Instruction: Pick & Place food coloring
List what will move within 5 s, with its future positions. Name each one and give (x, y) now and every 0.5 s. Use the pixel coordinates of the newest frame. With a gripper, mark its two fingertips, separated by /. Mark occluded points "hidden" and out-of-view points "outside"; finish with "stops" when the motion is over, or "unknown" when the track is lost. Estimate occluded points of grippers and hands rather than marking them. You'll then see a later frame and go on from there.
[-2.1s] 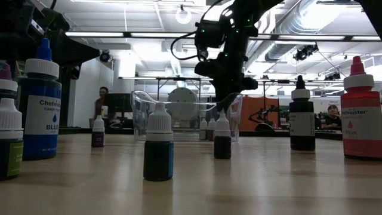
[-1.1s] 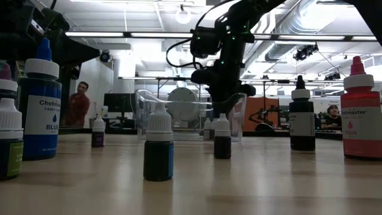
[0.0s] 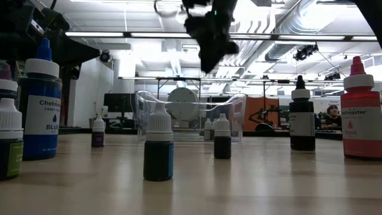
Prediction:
robot's right gripper: (203, 72)/(207, 74) (209, 40)/(207, 45) (235, 40)/(226, 46) (252, 100)/(240, 103) (237, 103)/(220, 105) (232, 121)/(214, 122) (232, 122)/(216, 123) (231, 126)/(216, 126) (226, 126)/(214, 126) (227, 126)/(216, 126) (229, 127)/(219, 128)

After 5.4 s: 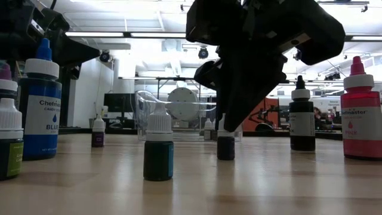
small dark violet dropper bottle: (226, 137) (219, 121) (193, 77) (193, 75) (208, 106) (210, 123) (209, 128) hidden hidden hidden hidden
robot's right gripper: (227, 132)/(221, 132) (221, 120)/(217, 120) (184, 57)/(184, 59) (190, 70)/(191, 71) (206, 104)/(208, 104) (206, 116)/(208, 116) (204, 123)/(207, 123) (203, 122)/(207, 122) (188, 77)/(191, 79) (174, 50)/(174, 55) (168, 79)/(165, 84)

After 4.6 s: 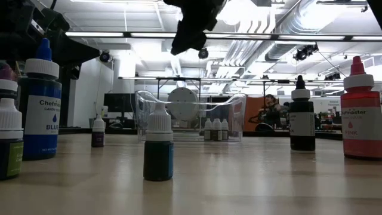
robot's right gripper: (174, 49)/(172, 54) (168, 86)/(166, 90) (166, 106)/(164, 111) (166, 112)/(166, 115) (157, 120)/(157, 124) (156, 119)/(156, 123) (156, 124)/(157, 127) (153, 127)/(154, 130) (155, 129)/(155, 130) (155, 128)/(156, 128) (158, 88)/(158, 89)

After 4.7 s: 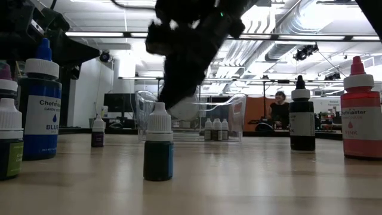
small pink-label dropper bottle: hidden (151, 73) (176, 83) (203, 99) (218, 115) (218, 122) (218, 122) (217, 123) (217, 124) (218, 128) (218, 128)
robot's right gripper: (155, 115)/(155, 116) (151, 71)/(151, 72) (169, 71)/(171, 71) (201, 94)/(203, 95) (217, 110)/(219, 110) (216, 115)/(218, 115) (215, 115)/(218, 115) (214, 116)/(217, 117) (213, 116)/(218, 117) (213, 116)/(219, 117) (197, 95)/(203, 96)

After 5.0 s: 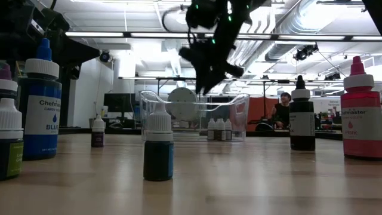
robot's right gripper: (197, 95)/(203, 96) (176, 49)/(178, 54) (176, 27)/(173, 34) (129, 26)/(130, 36) (94, 84)/(98, 88) (93, 100)/(101, 102) (91, 120)/(100, 119) (98, 131)/(106, 129) (92, 130)/(101, 129) stops

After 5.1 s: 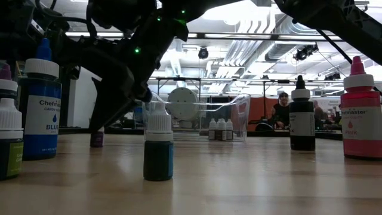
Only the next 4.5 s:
small purple-label dropper bottle: (97, 132) (103, 108) (118, 68) (167, 59) (189, 68) (197, 86) (205, 105) (207, 115) (207, 119) (207, 123)
robot's right gripper: (94, 130)/(98, 130) (91, 116)/(95, 117) (111, 67)/(115, 69) (167, 54)/(170, 55) (189, 69)/(191, 69) (206, 84)/(208, 85) (208, 100)/(211, 101) (204, 116)/(208, 116) (204, 118)/(208, 119) (203, 120)/(207, 120)

